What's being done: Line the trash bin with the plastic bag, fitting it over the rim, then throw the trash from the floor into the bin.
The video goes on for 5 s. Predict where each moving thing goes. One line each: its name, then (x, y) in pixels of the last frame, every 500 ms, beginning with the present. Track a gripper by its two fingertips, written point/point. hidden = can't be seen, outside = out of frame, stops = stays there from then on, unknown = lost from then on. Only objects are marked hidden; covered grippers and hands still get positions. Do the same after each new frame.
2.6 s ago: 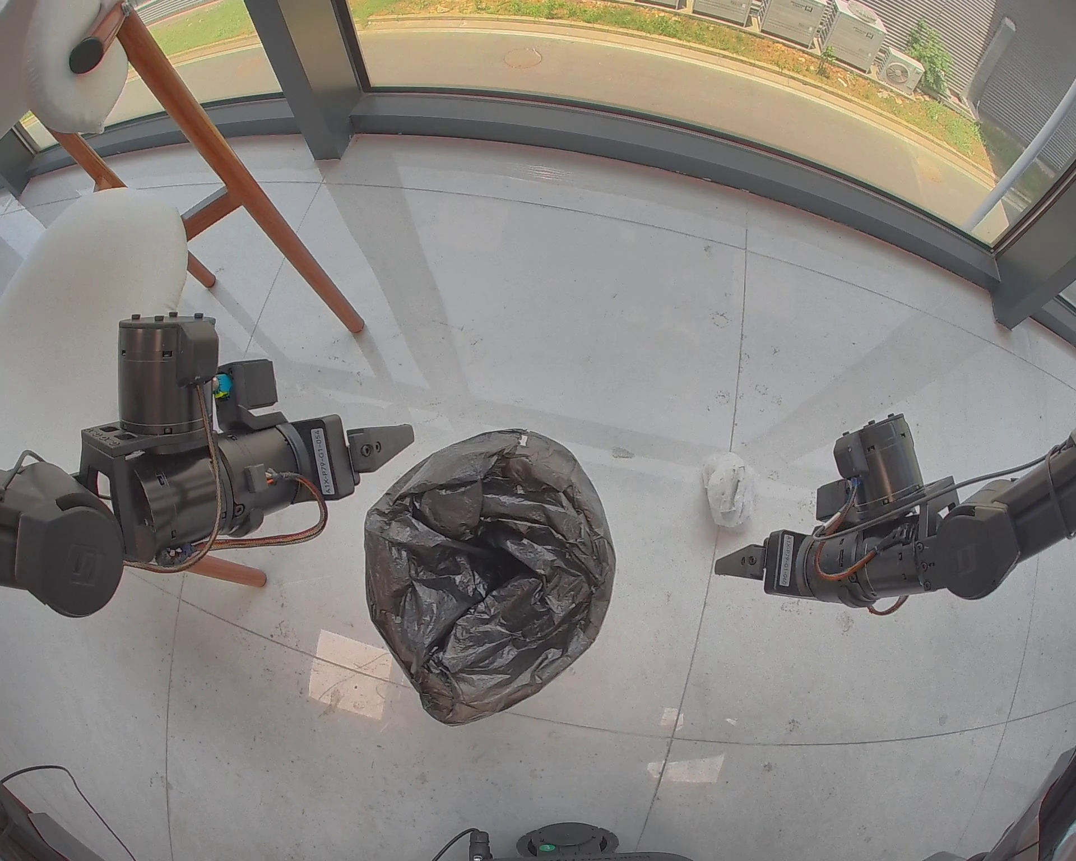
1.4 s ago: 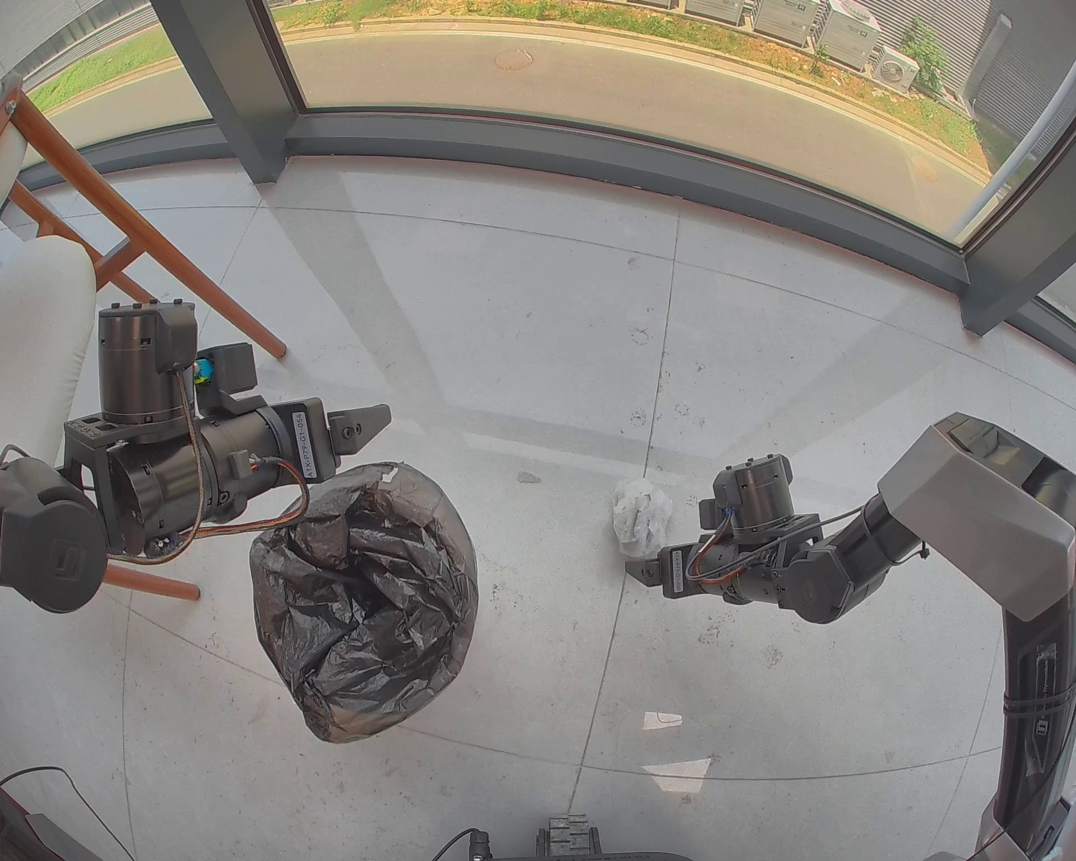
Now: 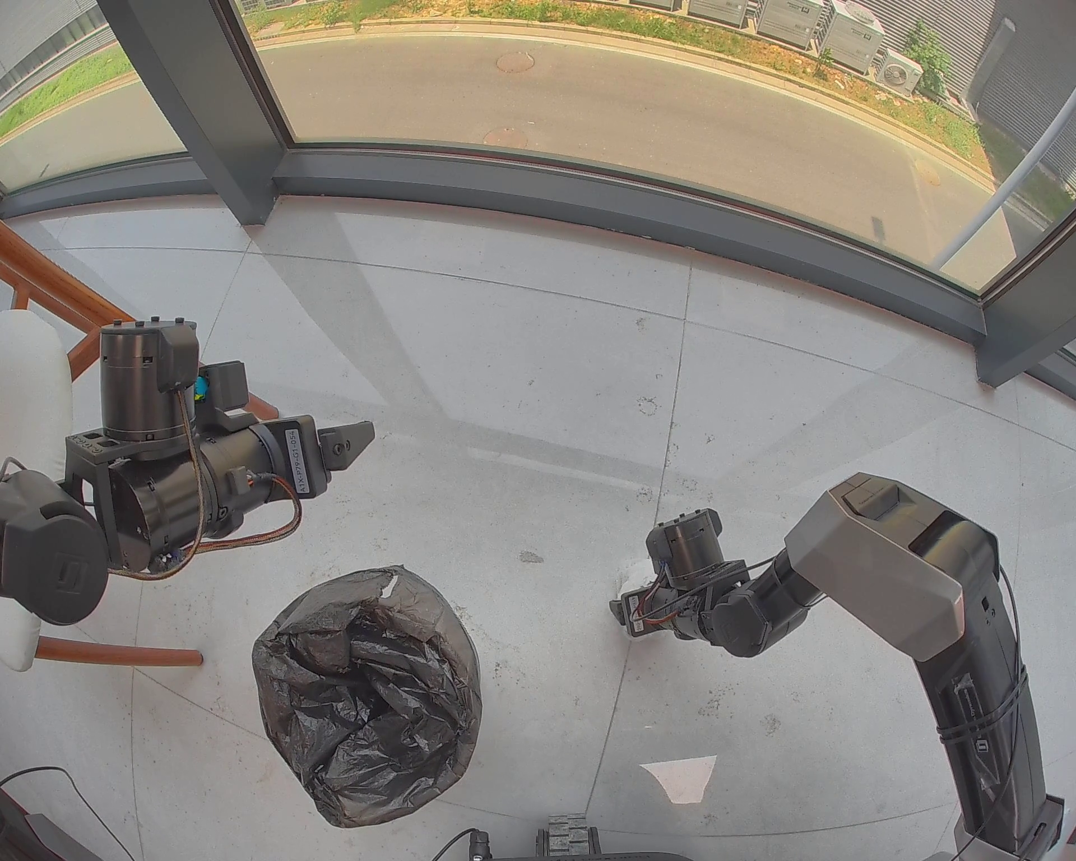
crumpled white plastic bag: (649, 590) (618, 618) (587, 647) (537, 681) (459, 716) (456, 741) (459, 748) (436, 725) (429, 699) (472, 694) (501, 678)
robot's left gripper: (275, 443)/(368, 432) (271, 445)/(363, 434) (262, 440)/(353, 427) (252, 420)/(343, 407) (247, 415)/(339, 401) (247, 415)/(338, 402) (267, 401)/(355, 380) (258, 393)/(346, 370) stops
robot's right gripper: (615, 606)/(670, 591) (647, 590)/(651, 589) (647, 554)/(652, 554) (560, 682)/(568, 682) (472, 707)/(480, 707) (478, 734)/(486, 733) (484, 750)/(491, 749) (443, 712)/(451, 712) (427, 696)/(434, 696) (482, 684)/(490, 684) (522, 681)/(530, 682)

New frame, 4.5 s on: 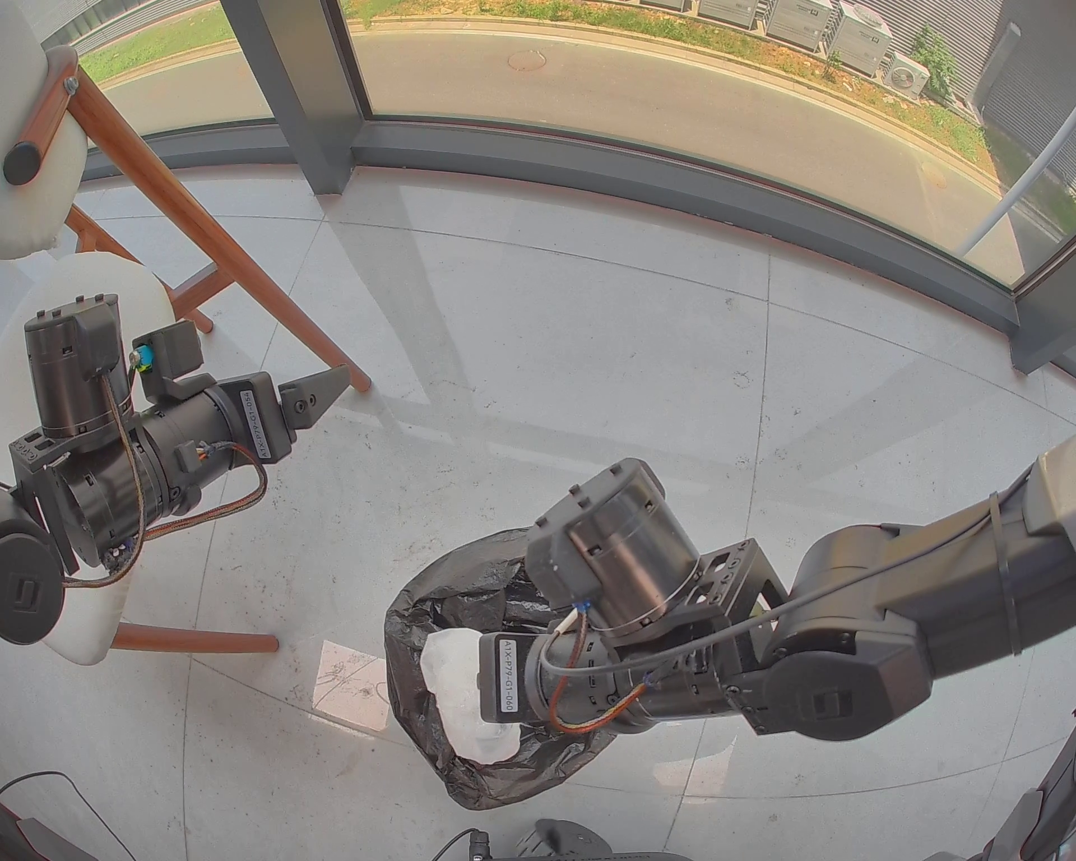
crumpled white plastic bag: (472, 694) (501, 678) (516, 679) (518, 684) (518, 684) (518, 684) (518, 684) (518, 684) (518, 684) (518, 684) (529, 682)
robot's left gripper: (254, 391)/(344, 376) (255, 392)/(345, 377) (252, 388)/(342, 373) (210, 426)/(297, 413) (148, 495)/(227, 487) (101, 557)/(173, 556) (73, 603)/(143, 608) (72, 710)/(141, 728) (55, 721)/(131, 761) stops
robot's right gripper: (482, 684)/(490, 684) (522, 681)/(530, 682) (502, 676)/(608, 675) (680, 573)/(765, 597) (866, 535)/(925, 571) (957, 548)/(999, 585) (985, 613)/(1030, 625) (991, 669)/(1039, 661) (1008, 718)/(1064, 682) stops

